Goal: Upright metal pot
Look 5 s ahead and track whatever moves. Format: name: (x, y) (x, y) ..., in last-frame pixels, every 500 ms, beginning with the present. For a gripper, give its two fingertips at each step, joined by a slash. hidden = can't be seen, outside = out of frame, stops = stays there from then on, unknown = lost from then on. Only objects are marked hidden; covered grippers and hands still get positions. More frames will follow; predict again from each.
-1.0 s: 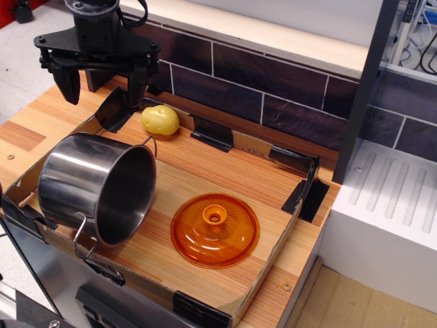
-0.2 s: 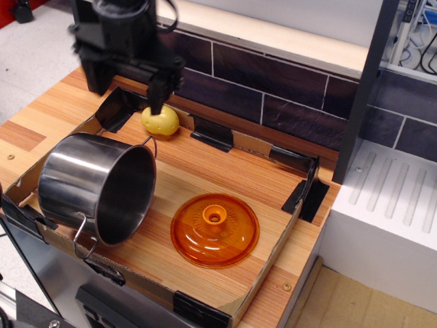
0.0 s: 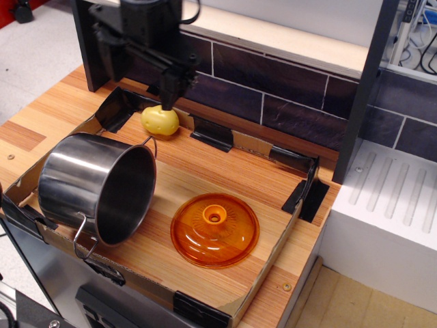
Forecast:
stainless steel pot: (97, 189) (97, 189) (97, 189) (97, 189) (97, 189) (97, 189) (97, 189) (99, 190) (113, 170) (105, 153) (109, 149)
black robot gripper: (116, 80)/(167, 109) (153, 86)/(182, 133) (139, 106)/(163, 152) (124, 119)/(148, 164) (119, 126)/(143, 173) (115, 129)/(136, 177) (111, 133)/(128, 180) (115, 146)/(126, 171) (105, 133)/(111, 140) (91, 120)/(97, 127) (89, 119)/(96, 126)

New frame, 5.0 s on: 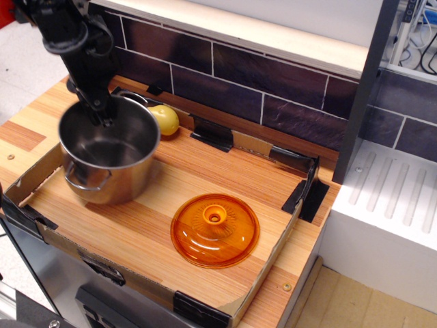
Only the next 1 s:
stainless steel pot: (109, 149) (106, 154) (98, 154)
black robot gripper: (89, 119)/(96, 126) (86, 128)/(93, 136) (79, 135)/(86, 143)

